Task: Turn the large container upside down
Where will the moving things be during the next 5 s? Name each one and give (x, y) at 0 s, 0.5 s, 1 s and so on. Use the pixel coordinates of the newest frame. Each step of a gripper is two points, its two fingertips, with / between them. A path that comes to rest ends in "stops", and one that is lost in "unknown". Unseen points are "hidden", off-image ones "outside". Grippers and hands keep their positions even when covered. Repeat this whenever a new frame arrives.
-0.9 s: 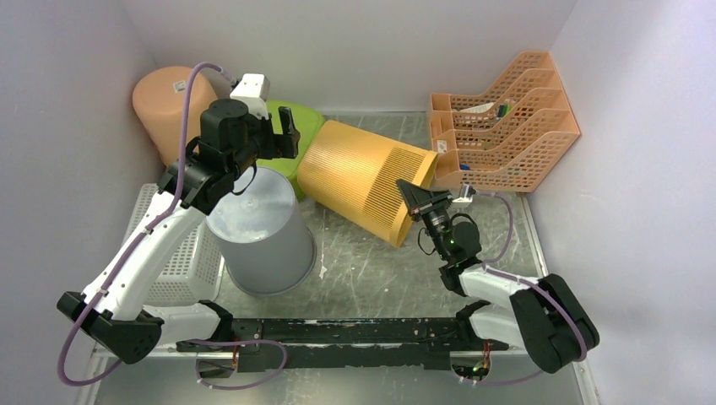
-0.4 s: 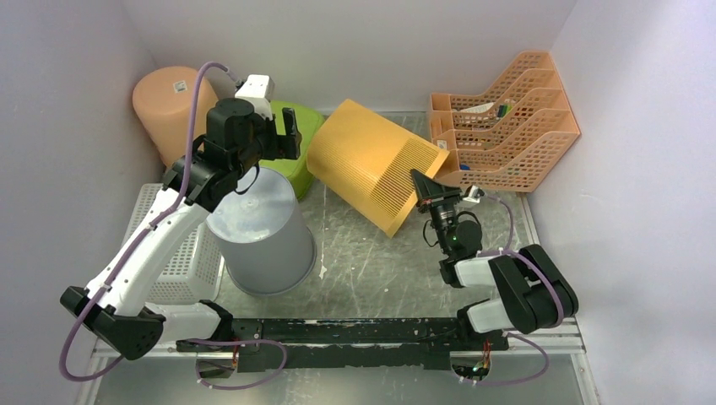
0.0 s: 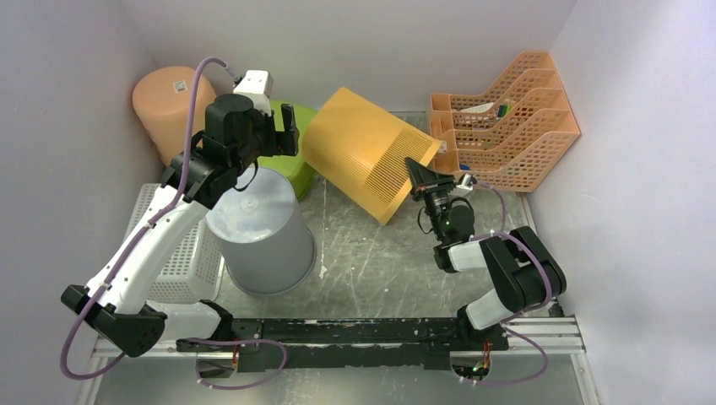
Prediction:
large yellow bin: (367, 153) (391, 156) (392, 157) (380, 166) (372, 170) (358, 156) (348, 135) (365, 145) (373, 153) (374, 162) (373, 164)
robot's left gripper: (262, 128)/(298, 132) (263, 131)/(299, 135) (265, 135)/(300, 139) (268, 137)/(303, 142) (270, 136)/(305, 141) (266, 135)/(301, 140) (261, 135)/(297, 140) (259, 134)/(295, 140) (263, 138)/(299, 144) (266, 139)/(301, 145) (270, 141)/(305, 146)
robot's right gripper: (408, 158)/(407, 158) (430, 181)/(429, 182) (431, 186)/(430, 187) (421, 189)/(420, 190) (424, 184)/(423, 185) (399, 161)/(399, 162) (383, 149)/(382, 150) (409, 170)/(409, 171) (417, 193)/(416, 195) (415, 221)/(413, 230) (413, 216)/(412, 224)

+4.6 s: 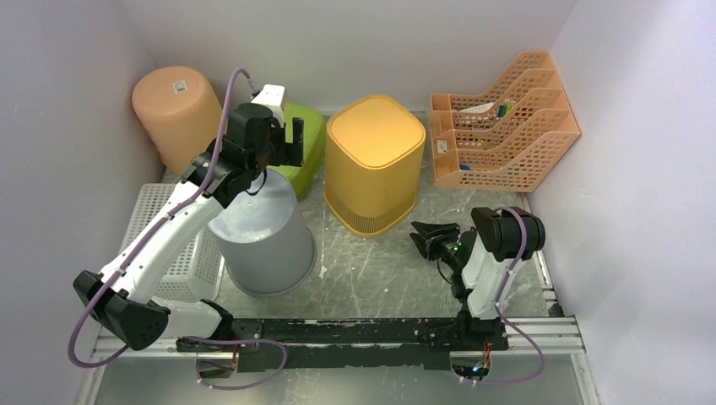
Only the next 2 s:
robot's right gripper: (413, 222)/(412, 232) (413, 216)/(412, 224) (436, 138)/(432, 143) (419, 56)/(434, 64) (415, 114)/(449, 119)

